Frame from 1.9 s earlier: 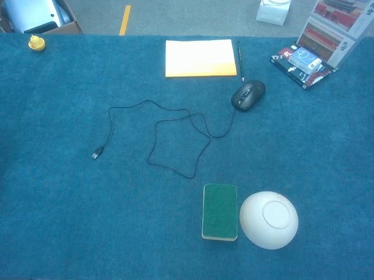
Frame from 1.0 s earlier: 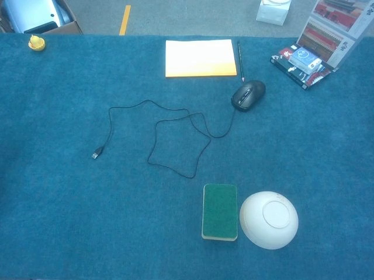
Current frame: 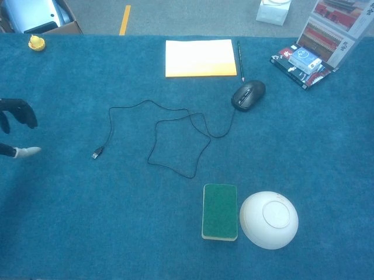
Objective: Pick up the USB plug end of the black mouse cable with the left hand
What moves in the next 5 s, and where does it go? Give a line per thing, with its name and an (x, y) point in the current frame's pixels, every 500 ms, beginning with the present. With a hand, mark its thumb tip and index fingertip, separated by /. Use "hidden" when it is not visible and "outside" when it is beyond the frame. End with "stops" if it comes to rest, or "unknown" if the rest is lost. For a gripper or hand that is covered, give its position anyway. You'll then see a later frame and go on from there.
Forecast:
black USB plug of mouse cable: (98, 152) (98, 152) (98, 152) (98, 152) (98, 152) (97, 152) (93, 148) (85, 139) (82, 136) stops
left robot hand: (40, 149)/(32, 127) (71, 152)/(68, 129) (81, 148)/(79, 126) (92, 152)/(91, 130) (99, 156)/(99, 135) (101, 157)/(101, 137) (96, 152)/(95, 133) (84, 140)/(83, 120) (79, 133)/(77, 113) (85, 137)/(82, 117) (85, 141)/(83, 122)

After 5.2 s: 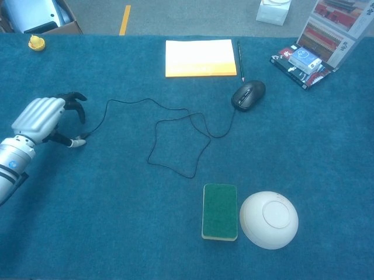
black USB plug of mouse cable: (82, 136) (79, 134) (77, 127) (77, 127) (77, 127) (77, 126) (75, 125) (76, 124) (74, 123) (73, 114) (78, 82)
left robot hand: (85, 142)/(83, 123) (81, 138)/(77, 120) (70, 128)/(67, 109) (78, 135)/(76, 116) (80, 136)/(79, 119) (78, 131)/(76, 120) (74, 129)/(73, 123) (75, 128)/(73, 123) (73, 127)/(70, 121) (73, 118)/(69, 112) (77, 89)/(74, 80)

